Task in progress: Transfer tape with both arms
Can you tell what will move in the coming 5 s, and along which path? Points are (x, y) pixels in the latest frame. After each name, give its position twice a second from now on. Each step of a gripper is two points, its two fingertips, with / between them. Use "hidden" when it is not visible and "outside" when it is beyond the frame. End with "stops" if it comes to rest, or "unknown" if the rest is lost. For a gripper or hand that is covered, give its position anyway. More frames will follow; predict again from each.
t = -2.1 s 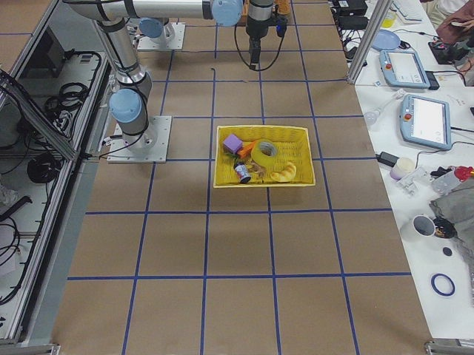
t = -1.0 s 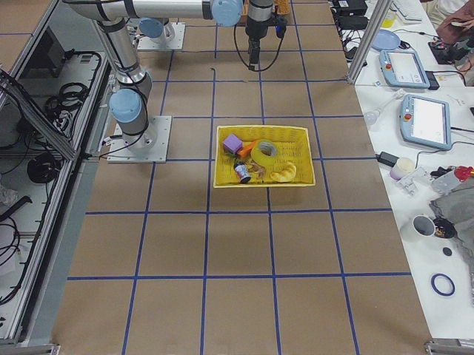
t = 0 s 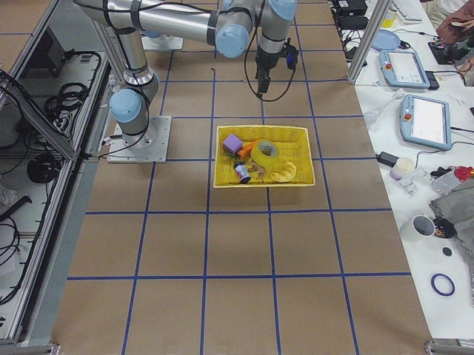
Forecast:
yellow tape roll: (264, 152) (264, 152) (264, 152) (266, 148) (273, 122) (280, 97) (267, 81) (253, 67) (247, 64) (245, 66) (244, 68)
right gripper: (259, 97)/(261, 92) (273, 140)/(278, 136) (270, 158)/(274, 152) (266, 165)/(270, 158) (274, 137)/(278, 131) (282, 110)/(285, 105) (269, 93)/(271, 88) (254, 76)/(255, 72) (253, 75)/(254, 71) (260, 83)/(262, 78) (266, 90)/(269, 85)

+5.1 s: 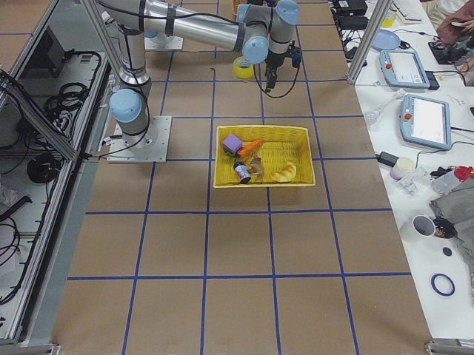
right gripper: (267, 92)/(270, 87) (263, 88)/(266, 82) (259, 84)/(261, 78) (258, 82)/(260, 77) (259, 81)/(261, 75) (262, 78)/(264, 73) (264, 76)/(265, 71) (263, 76)/(265, 71) (263, 76)/(264, 70) (261, 74)/(263, 69) (259, 73)/(260, 68)

